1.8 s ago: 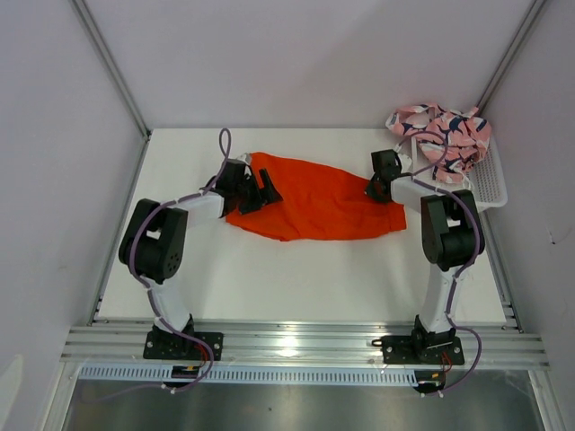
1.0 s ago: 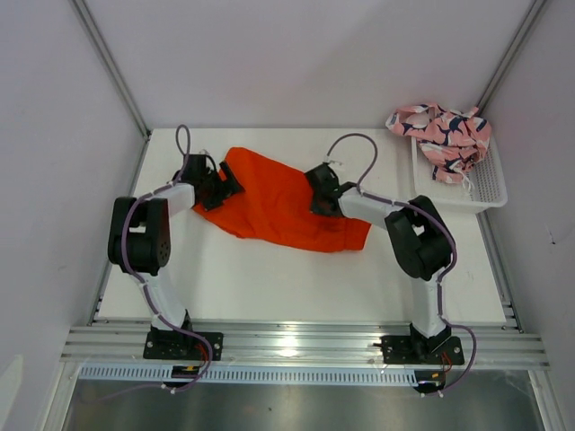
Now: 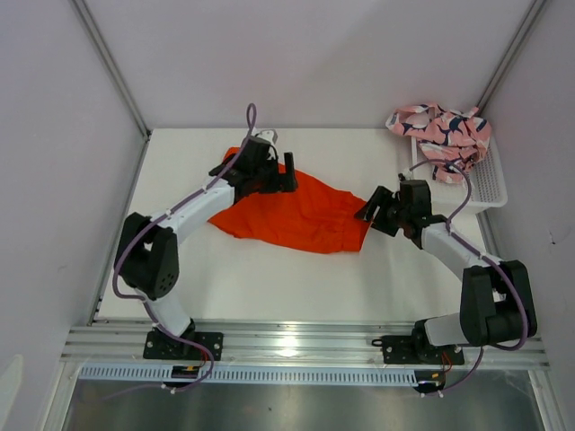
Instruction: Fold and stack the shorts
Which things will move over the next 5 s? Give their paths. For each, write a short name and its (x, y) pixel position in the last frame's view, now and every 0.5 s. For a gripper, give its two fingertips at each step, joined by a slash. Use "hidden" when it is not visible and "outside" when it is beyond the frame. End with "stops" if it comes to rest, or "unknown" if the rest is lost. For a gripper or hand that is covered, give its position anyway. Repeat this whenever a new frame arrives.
orange shorts: (279, 205) (279, 205) (279, 206) (280, 208) (281, 209) (282, 209) (283, 209) (283, 209) (283, 209) (288, 211) (292, 212)
robot's left gripper: (269, 187)/(296, 186) (296, 214)/(321, 214) (300, 213)/(324, 213) (300, 204)/(325, 203) (296, 202)/(322, 202) (304, 201)/(330, 204) (321, 236)/(347, 245) (311, 248)/(336, 257) (308, 245)/(333, 254) (302, 237)/(327, 245) (297, 238)/(323, 245)
robot's right gripper: (355, 215)/(370, 224) (345, 219)/(358, 227) (335, 232)/(335, 232) (335, 252)/(335, 252) (323, 246)/(340, 253) (358, 234)/(374, 243) (362, 224)/(375, 235) (356, 222)/(362, 226) (354, 217)/(354, 217) (367, 218)/(367, 218) (378, 234)/(378, 234)

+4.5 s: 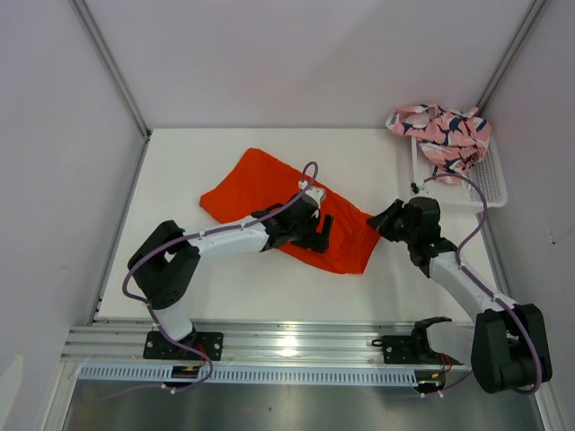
robot's left gripper: (302, 237)/(327, 245) (297, 237)/(323, 245) (293, 239)/(318, 246) (292, 235)/(318, 242) (293, 237)/(318, 244) (325, 226)/(349, 235) (345, 243)/(359, 250) (346, 252)/(356, 257) (347, 250)/(358, 255) (348, 251)/(359, 256) (352, 252)/(363, 257)
robot's right gripper: (368, 221)/(368, 221) (379, 234)/(379, 234) (383, 221)/(390, 227) (369, 227)/(371, 228) (367, 216)/(378, 226) (376, 231)/(391, 245) (375, 234)/(388, 248) (373, 234)/(385, 246) (370, 243)/(382, 256) (367, 244)/(377, 254) (368, 246)/(375, 255)

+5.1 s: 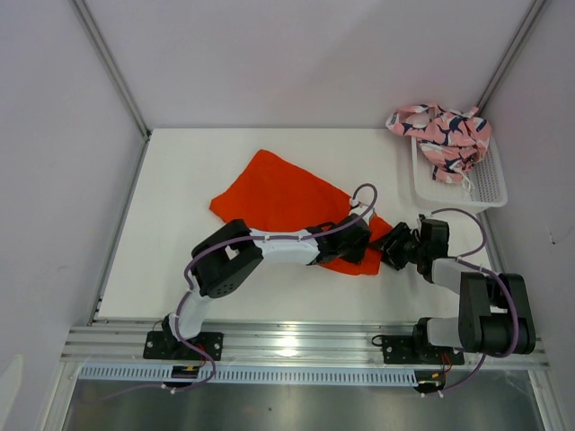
robot's left gripper: (353, 252)/(363, 257) (355, 252)/(366, 256) (313, 229)/(327, 233) (271, 228)/(282, 228) (295, 233)/(302, 233) (306, 242)/(311, 242) (308, 242)/(314, 241) (236, 211)/(246, 208) (218, 236)/(232, 229) (217, 230)/(233, 223) (239, 229)/(246, 226)
robot's right gripper: (368, 244)/(375, 253) (370, 242)/(372, 244) (377, 223)/(378, 223) (375, 208)/(376, 209) (367, 205)/(368, 205) (351, 192)/(352, 192) (342, 191)/(343, 191) (345, 190)/(346, 191) (344, 190)/(345, 191) (347, 185)/(348, 186) (370, 184)/(371, 184)

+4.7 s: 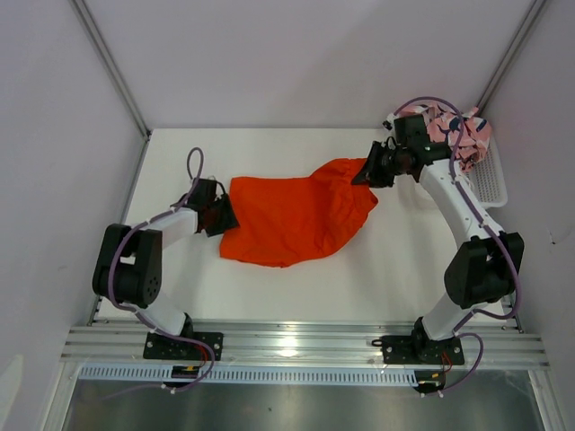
orange shorts: (296, 215) (315, 214) (320, 215) (315, 219) (313, 222) (311, 222) (308, 221) stops
robot's left gripper: (224, 231)/(238, 225) (253, 229)/(258, 228) (270, 234)/(273, 233) (271, 239)/(273, 239) (272, 240)/(274, 240) (273, 241)/(275, 240) (273, 241)/(274, 241) (265, 248)/(267, 248) (252, 212)/(258, 210) (261, 215)/(266, 214) (258, 218)/(262, 216)
robot's right gripper: (355, 183)/(356, 184) (376, 182)/(377, 182) (360, 180)/(361, 180) (338, 187)/(339, 187) (324, 193)/(325, 193) (304, 199)/(305, 199) (293, 208)/(300, 206) (286, 206)/(304, 205) (299, 197)/(305, 199) (288, 190)/(297, 194) (272, 197)/(279, 199)

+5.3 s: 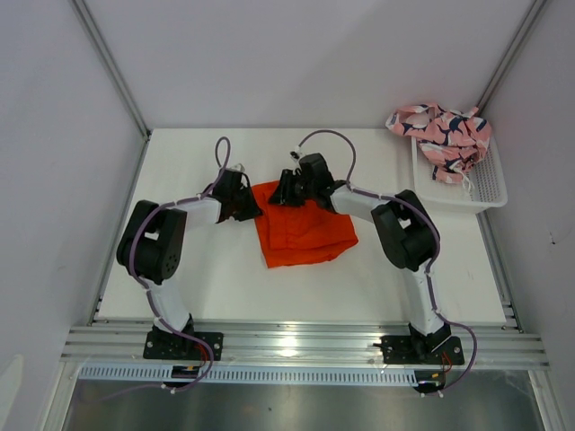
orange shorts: (302, 222) (302, 220) (303, 218) (301, 220) (300, 221) (300, 221) (299, 223) (292, 232) (286, 240) (282, 246) (283, 246)
robot's left gripper: (258, 215)/(261, 214) (256, 214)/(260, 213) (261, 191)/(264, 189) (293, 195)/(294, 194) (291, 195)/(293, 194) (272, 193)/(287, 190) (252, 246)/(277, 242) (243, 248)/(269, 244) (228, 251)/(255, 244) (226, 262)/(254, 256) (231, 263)/(258, 256)
robot's right gripper: (270, 202)/(275, 203) (265, 204)/(274, 206) (299, 192)/(303, 194) (312, 244)/(312, 244) (286, 257)/(286, 257) (322, 185)/(333, 187) (339, 220)/(354, 224) (331, 257)/(331, 257) (285, 264)/(305, 261) (313, 250)/(332, 247) (315, 244)/(335, 241)

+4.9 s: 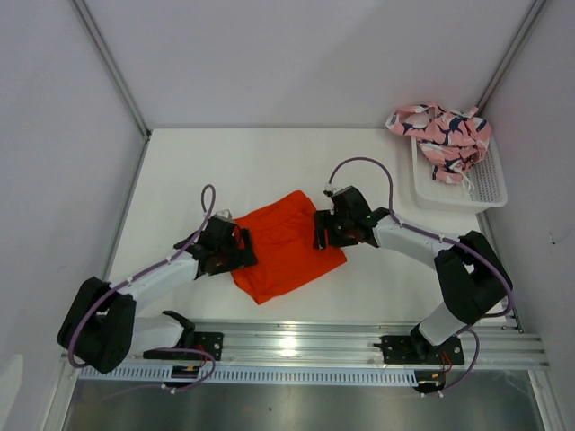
orange shorts: (283, 246) (282, 243) (246, 242) (242, 243) (232, 246) (203, 260) (174, 270) (165, 269) stops
robot's left gripper: (228, 267)/(256, 260) (244, 249)/(244, 249) (194, 249)/(220, 236) (186, 242)/(212, 226) (183, 237)/(210, 222) (183, 232)/(210, 218) (182, 229)/(210, 217) (182, 231)/(211, 219) (180, 229)/(209, 217) (184, 227)/(213, 217) (178, 221)/(209, 214)
robot's right gripper: (315, 245)/(334, 243) (319, 235)/(339, 233) (305, 238)/(323, 237) (277, 233)/(293, 232) (264, 246)/(264, 246) (228, 271)/(228, 271) (207, 266)/(207, 266) (201, 273)/(201, 273) (216, 258)/(232, 260) (350, 148)/(375, 159) (421, 145)/(439, 166)

